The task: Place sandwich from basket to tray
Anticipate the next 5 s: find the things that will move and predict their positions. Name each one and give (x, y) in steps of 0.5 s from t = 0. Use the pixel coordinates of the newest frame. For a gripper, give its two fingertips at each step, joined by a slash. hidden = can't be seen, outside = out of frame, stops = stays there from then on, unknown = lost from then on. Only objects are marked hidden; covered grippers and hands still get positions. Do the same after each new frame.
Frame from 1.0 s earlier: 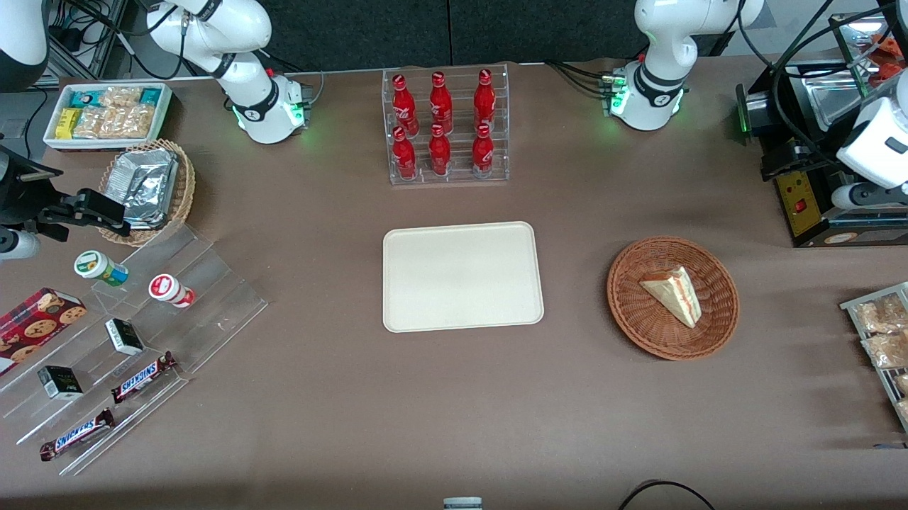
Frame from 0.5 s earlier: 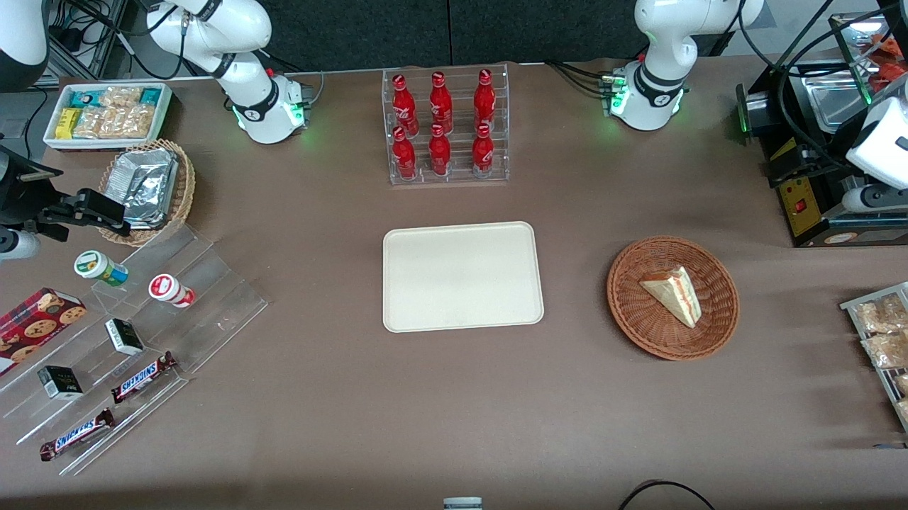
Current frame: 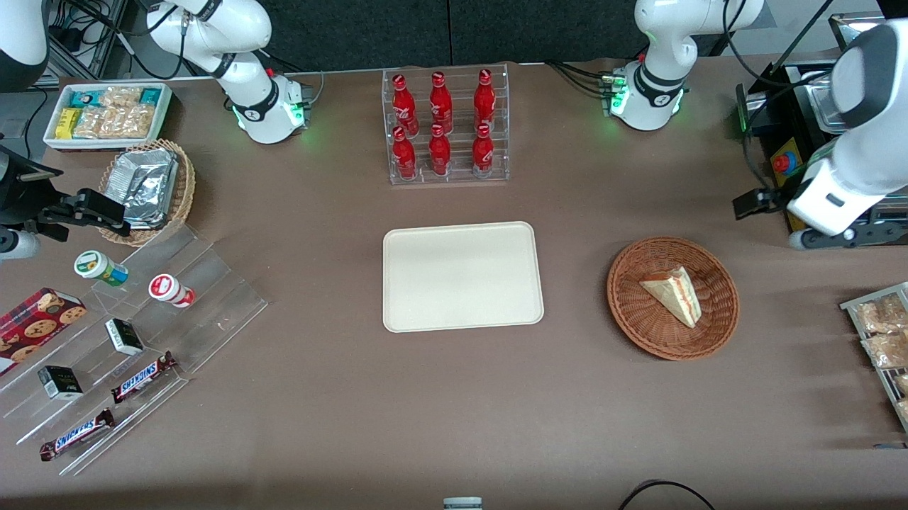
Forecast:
triangular sandwich: (674, 295) (674, 295) (674, 295) (674, 295) (674, 295) (674, 295) (674, 295) (673, 289) (619, 286) (561, 283) (522, 280)
gripper: (739, 214)/(791, 209) (715, 243)/(759, 229) (689, 270)/(725, 250) (673, 284)/(705, 263) (668, 290)/(698, 268) (663, 295)/(691, 272) (667, 290)/(681, 277) (671, 281)/(678, 275) (619, 270)/(625, 267) (549, 260)/(556, 258) (492, 259)/(498, 258)

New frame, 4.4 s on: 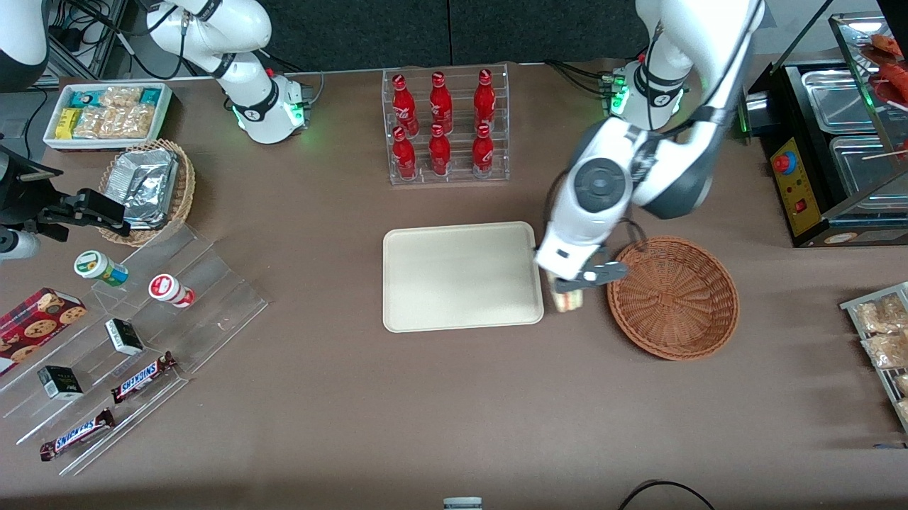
triangular sandwich: (566, 283) (527, 280) (488, 277) (466, 275) stops
gripper: (559, 261)/(566, 259) (497, 260)/(503, 259) (471, 254)/(477, 253) (466, 258)/(472, 257) (465, 261)/(471, 260) (458, 263)/(476, 261) (447, 267)/(485, 263) (494, 285)/(534, 276) (561, 299)/(603, 290) (620, 267)/(665, 261) (668, 224)/(717, 220)

